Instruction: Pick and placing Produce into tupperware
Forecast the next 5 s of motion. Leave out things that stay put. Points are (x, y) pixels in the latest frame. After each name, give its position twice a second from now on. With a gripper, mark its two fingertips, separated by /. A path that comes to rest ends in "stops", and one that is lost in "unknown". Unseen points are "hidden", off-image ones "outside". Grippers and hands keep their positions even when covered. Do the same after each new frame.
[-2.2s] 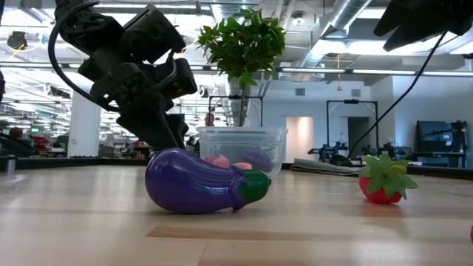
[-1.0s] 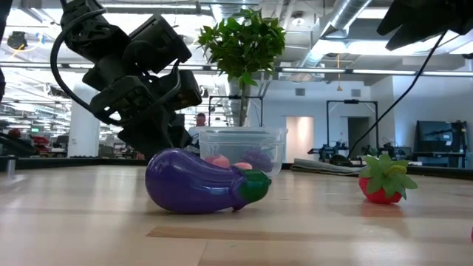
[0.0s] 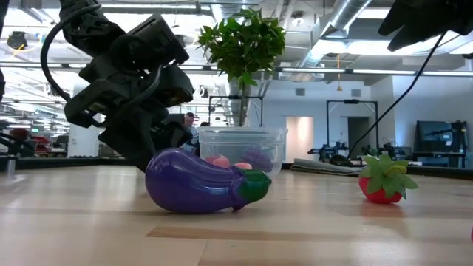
small red toy fruit: hidden hidden hidden hidden (203, 81) (225, 100) (242, 116) (243, 121) hidden hidden hidden
robot's left gripper: (164, 186)/(147, 184) (166, 185)/(154, 184) (177, 159)/(168, 156) (202, 86)/(199, 81) (210, 82)/(210, 77) (228, 103)/(230, 98) (248, 123)/(252, 120) (246, 125)/(250, 122) (247, 122)/(251, 118) (234, 86)/(236, 80) (198, 58)/(196, 49)
robot's right gripper: (382, 33)/(390, 50) (382, 33)/(390, 50) (382, 33)/(390, 50) (381, 33)/(389, 49) (381, 32)/(389, 49) (378, 31)/(387, 48) (379, 31)/(388, 48) (379, 32)/(388, 48) (379, 32)/(388, 48) (385, 34)/(393, 50) (436, 41)/(438, 73)

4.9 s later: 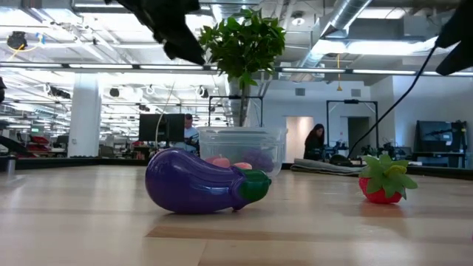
robot's left gripper: (204, 62)/(202, 54) (173, 51)/(170, 42) (150, 47)/(147, 38) (137, 39)/(133, 28) (122, 28)/(117, 15) (110, 23)/(105, 10) (107, 25)/(101, 11) (105, 25)/(99, 11) (103, 26)/(96, 12) stops
robot's right gripper: (438, 44)/(439, 72) (417, 56)/(416, 90) (393, 88)/(390, 121) (387, 116)/(383, 144) (374, 132)/(380, 161) (368, 132)/(380, 157) (365, 139)/(382, 163) (365, 171)/(396, 183) (377, 177)/(412, 186) (358, 175)/(395, 184) (363, 178)/(397, 186)

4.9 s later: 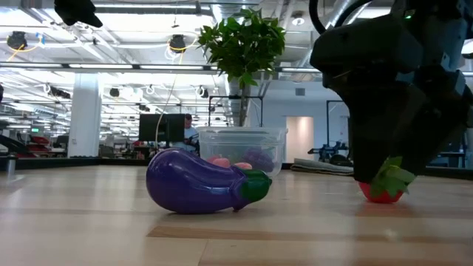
toy strawberry with green leaves: (384, 180) (388, 180) (390, 180) (391, 180) (393, 180) (394, 180) (393, 180) (392, 180) (391, 181) stops
robot's right gripper: (360, 177)/(395, 185) (371, 181)/(402, 186) (374, 182)/(405, 187) (377, 182)/(405, 187) (376, 182)/(400, 186) (380, 183)/(403, 188) stops

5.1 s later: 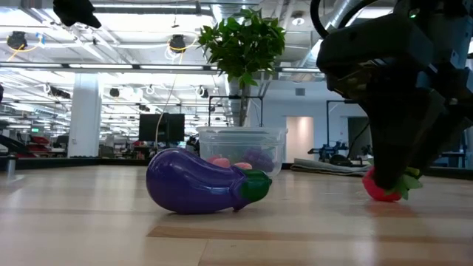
robot's right gripper: (383, 183)/(399, 186) (364, 178)/(390, 185) (361, 182)/(387, 188) (362, 188)/(388, 193) stops

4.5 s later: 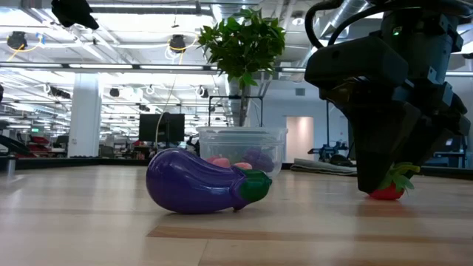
toy strawberry with green leaves: (388, 180) (388, 180) (387, 180) (387, 180) (385, 179) (382, 178) (358, 168) (317, 142) (283, 107) (270, 93) (259, 85)
robot's left gripper: (98, 29)/(91, 14) (98, 29)/(91, 14) (98, 29)/(91, 14) (98, 29)/(91, 14) (98, 29)/(91, 14) (98, 29)/(91, 14) (98, 29)/(91, 14) (98, 29)/(91, 14) (98, 29)/(91, 14) (101, 26)/(94, 11) (107, 22)/(101, 7)
robot's right gripper: (365, 189)/(386, 194) (364, 189)/(387, 194) (365, 189)/(387, 194) (365, 189)/(386, 194) (364, 189)/(384, 194) (358, 185)/(380, 191) (337, 173)/(360, 183) (290, 145)/(313, 161) (258, 81)/(275, 100) (245, 64)/(256, 79) (248, 83)/(259, 92)

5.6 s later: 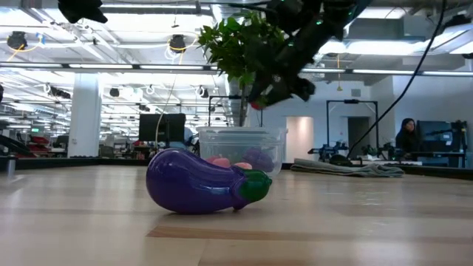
toy strawberry with green leaves: (259, 100) (255, 121) (253, 126) (233, 164) stops
robot's left gripper: (107, 22)/(101, 8) (107, 22)/(102, 7) (107, 22)/(102, 7) (107, 22)/(102, 7) (118, 24)/(113, 8) (143, 51)/(135, 37) (158, 70)/(148, 58) (187, 98)/(175, 88) (230, 128)/(219, 121) (240, 156)/(231, 154) (236, 180)/(228, 180)
robot's right gripper: (248, 102)/(259, 109) (245, 126)/(256, 132) (241, 123)/(253, 129) (237, 106)/(251, 117) (270, 60)/(279, 77) (301, 47)/(309, 66) (362, 36)/(371, 56) (431, 17)/(437, 42) outside outside outside

